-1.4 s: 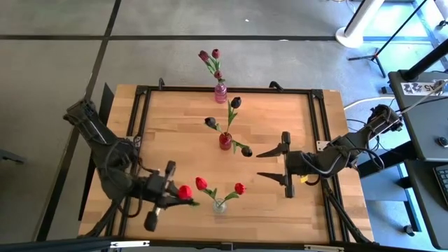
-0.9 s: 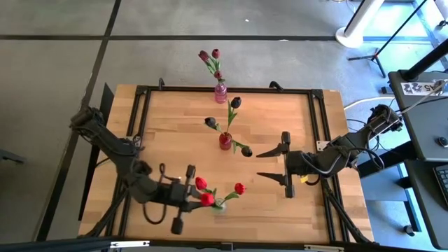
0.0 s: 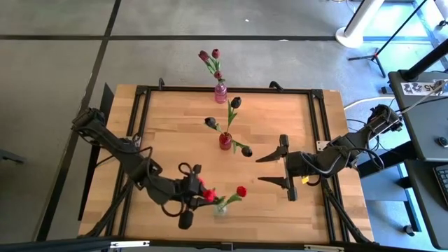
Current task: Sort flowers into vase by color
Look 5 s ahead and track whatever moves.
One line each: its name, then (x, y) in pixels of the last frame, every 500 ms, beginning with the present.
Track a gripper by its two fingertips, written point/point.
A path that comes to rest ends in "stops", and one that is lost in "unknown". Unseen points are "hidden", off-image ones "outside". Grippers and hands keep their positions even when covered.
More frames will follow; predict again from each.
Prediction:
robot's left gripper: (218, 200)/(218, 203) (212, 200)/(210, 209) (207, 199)/(207, 210) (192, 206)/(193, 217) (197, 165)/(201, 174) (199, 124)/(202, 132) (170, 111)/(171, 118) (166, 117)/(165, 125) (176, 125)/(177, 131) stops
robot's right gripper: (258, 178)/(256, 162) (258, 177)/(257, 162) (254, 167)/(254, 149) (253, 167)/(254, 149) (274, 146)/(274, 145) (290, 130)/(290, 130) (290, 133)/(290, 131) (285, 137)/(285, 136) (282, 140)/(282, 138) (287, 167)/(286, 166) (283, 155)/(283, 153)

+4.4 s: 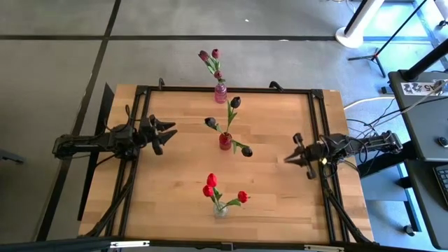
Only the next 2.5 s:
robot's right gripper: (284, 161)/(283, 159) (285, 160)/(284, 158) (282, 152)/(282, 150) (281, 142)/(281, 140) stops

